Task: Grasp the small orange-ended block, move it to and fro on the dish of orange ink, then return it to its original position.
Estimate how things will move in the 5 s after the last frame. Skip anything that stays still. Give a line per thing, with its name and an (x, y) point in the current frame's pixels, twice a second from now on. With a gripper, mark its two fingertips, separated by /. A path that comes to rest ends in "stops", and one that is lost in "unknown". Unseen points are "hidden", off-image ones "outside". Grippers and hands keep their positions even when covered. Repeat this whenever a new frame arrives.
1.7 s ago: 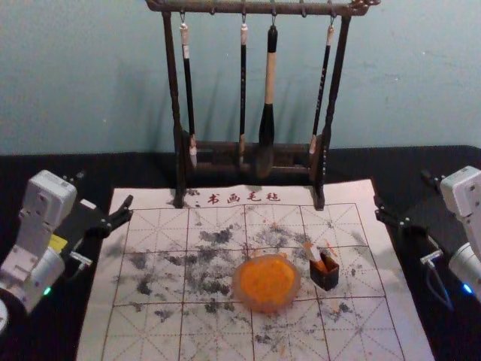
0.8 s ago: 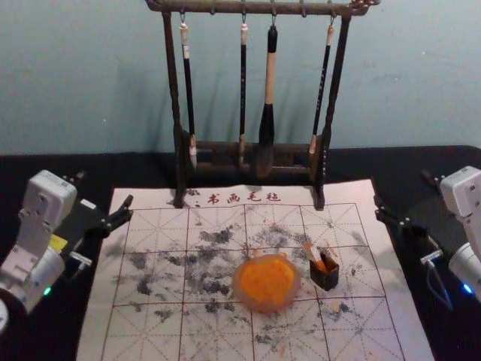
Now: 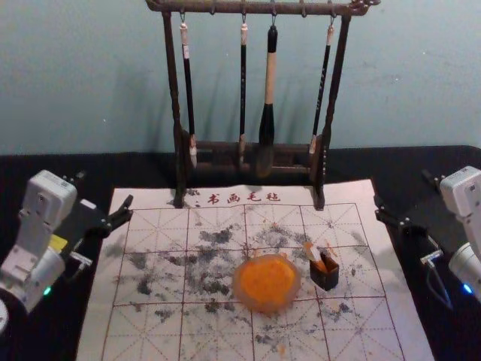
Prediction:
robot's right gripper: (379, 196)/(422, 172) (370, 193)/(413, 167) (335, 215)/(372, 183) (307, 251)/(338, 216) (299, 256)/(329, 223) (295, 258)/(325, 227) (291, 258)/(320, 227) (289, 260)/(317, 229) (288, 260)/(317, 229) (291, 256)/(313, 231) (299, 248)/(307, 239)

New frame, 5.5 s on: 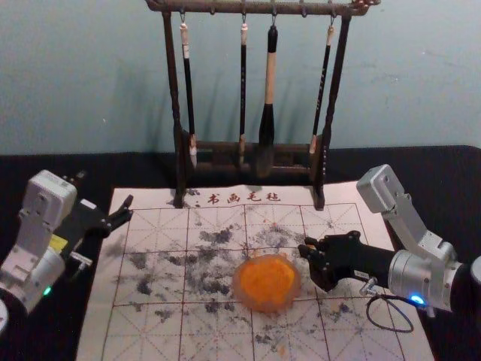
small orange-ended block: (316, 260) (320, 256) (324, 247) (322, 233) (300, 229) (282, 249) (273, 262) (265, 274) (261, 270) (268, 259) (274, 266)
robot's right gripper: (303, 245)/(306, 242) (306, 244)/(309, 240) (314, 230)/(318, 226) (314, 210)/(318, 206) (291, 207)/(295, 203) (274, 230)/(277, 226) (263, 245)/(266, 241) (254, 258)/(257, 254) (249, 251)/(252, 247) (259, 238)/(262, 234) (266, 247)/(269, 243)

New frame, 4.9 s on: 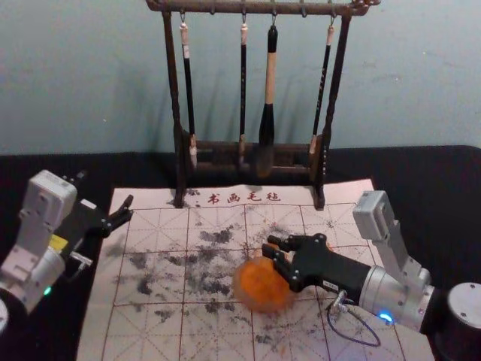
small orange-ended block: (276, 262) (264, 273) (255, 267) (262, 255) (273, 263) (269, 267) (258, 263) (271, 257) (275, 266) (275, 269) (275, 265)
robot's right gripper: (266, 244)/(269, 240) (253, 259)/(256, 255) (242, 249)/(245, 245) (252, 233)/(255, 229) (266, 243)/(269, 239) (255, 260)/(258, 255) (244, 248)/(247, 244) (260, 237)/(263, 233) (269, 248)/(272, 244) (256, 258)/(259, 253) (247, 250)/(250, 246)

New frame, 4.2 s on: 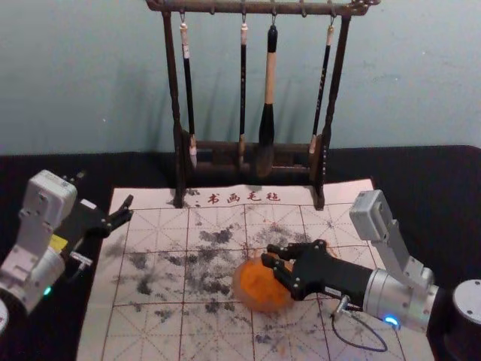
small orange-ended block: (275, 272) (275, 268) (276, 263) (276, 259) (271, 263) (279, 249) (316, 240) (341, 245) (341, 250) (334, 251) (329, 255)
robot's right gripper: (265, 254)/(268, 250) (249, 257)/(252, 253) (252, 241)/(255, 237) (266, 242)/(269, 238) (261, 245)/(264, 241) (271, 229)/(274, 225) (308, 219)/(312, 215) (341, 223)/(345, 219) (337, 231)/(341, 228) (331, 231)/(334, 227) (325, 235)/(328, 232)

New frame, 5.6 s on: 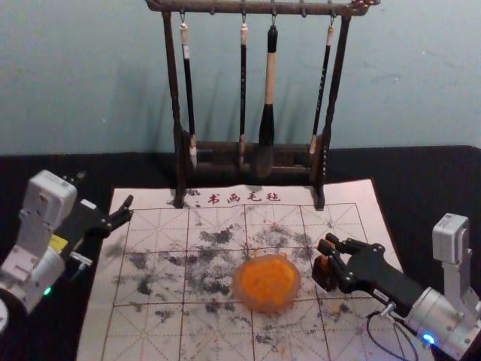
robot's right gripper: (324, 240)/(327, 237) (323, 243)/(326, 240) (323, 244)/(327, 241) (323, 244)/(327, 241) (318, 246)/(329, 237) (310, 253)/(335, 230) (307, 254)/(339, 227) (342, 194)/(388, 173) (376, 221)/(424, 206) stops

